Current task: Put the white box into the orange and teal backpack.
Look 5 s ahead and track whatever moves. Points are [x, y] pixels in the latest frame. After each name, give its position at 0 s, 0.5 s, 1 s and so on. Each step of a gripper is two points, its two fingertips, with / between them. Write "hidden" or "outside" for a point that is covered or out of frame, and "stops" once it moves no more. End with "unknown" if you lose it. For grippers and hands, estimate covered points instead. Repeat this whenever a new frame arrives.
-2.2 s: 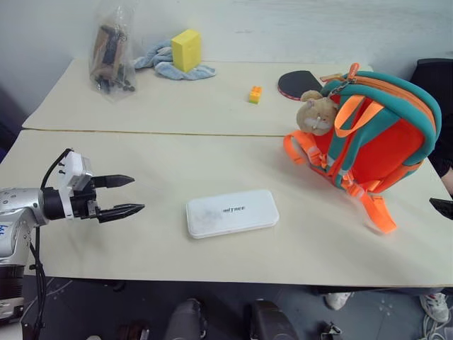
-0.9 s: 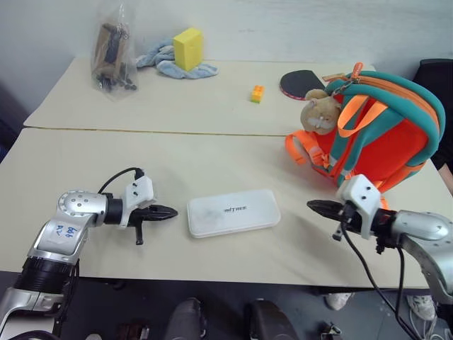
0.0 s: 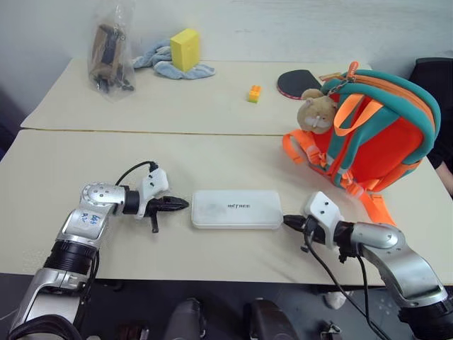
white box: [238, 209] [239, 209] [242, 208] [243, 202] [239, 185] [225, 151] [208, 128] [218, 123] [239, 124] [245, 117] [246, 115]
orange and teal backpack: [374, 132] [374, 132] [374, 132] [374, 132] [374, 132] [374, 132] [370, 132] [360, 148] [348, 173] [348, 176] [352, 174]
beige plush hamster keychain: [318, 114] [318, 114] [318, 114] [318, 114] [318, 114] [318, 114] [313, 113] [307, 137] [303, 177] [306, 179] [311, 173]
left gripper: [189, 205]/[188, 203] [197, 204]/[193, 204] [216, 206]/[210, 209] [232, 207]/[226, 211] [225, 191]/[221, 195] [212, 161]/[209, 167] [201, 139]/[199, 145] [207, 138]/[205, 140] [218, 144]/[216, 140] [221, 136]/[219, 131] [222, 132]/[221, 127]
right gripper: [282, 220]/[284, 217] [283, 218]/[285, 215] [286, 216]/[287, 213] [290, 216]/[291, 214] [310, 199]/[324, 192] [327, 156]/[363, 143] [312, 140]/[342, 133] [319, 160]/[338, 155] [337, 193]/[347, 188] [342, 195]/[350, 191] [348, 191]/[355, 188]

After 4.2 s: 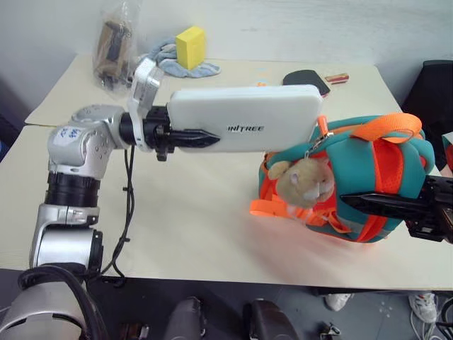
white box: [244, 119] [245, 116] [246, 113] [244, 110] [284, 137] hidden hidden hidden hidden hidden hidden
orange and teal backpack: [346, 178] [350, 175] [353, 173] [355, 171] [351, 175] [341, 179] [329, 181] [329, 179] [328, 178] [329, 175] [331, 176]
beige plush hamster keychain: [304, 182] [308, 176] [313, 171] [314, 168] [303, 179] [289, 185] [275, 185] [274, 181] [273, 181] [279, 176] [284, 169]
left gripper: [220, 139]/[219, 134] [221, 135]/[220, 130] [222, 131]/[221, 125] [220, 127]/[219, 121] [268, 155]/[268, 147] [293, 166]/[296, 149] [245, 168]/[247, 136] [260, 187]/[269, 147] [273, 193]/[277, 151] [270, 202]/[278, 160] [288, 189]/[285, 161]
right gripper: [339, 197]/[347, 193] [345, 193]/[352, 190] [350, 190]/[357, 187] [353, 190]/[360, 186] [337, 198]/[344, 194] [319, 207]/[327, 203] [309, 211]/[317, 206] [303, 208]/[311, 203] [302, 203]/[310, 199] [304, 199]/[312, 195] [304, 200]/[313, 196]

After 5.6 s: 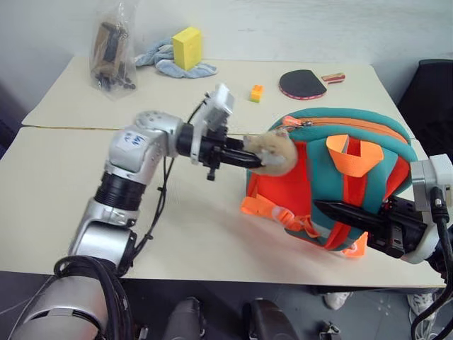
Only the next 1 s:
beige plush hamster keychain: [273, 153] [222, 181] [228, 190]
left gripper: [263, 163]/[263, 149] [215, 187]/[217, 177] [226, 199]/[221, 180]
right gripper: [314, 203]/[321, 199] [316, 205]/[324, 201] [326, 207]/[339, 199]

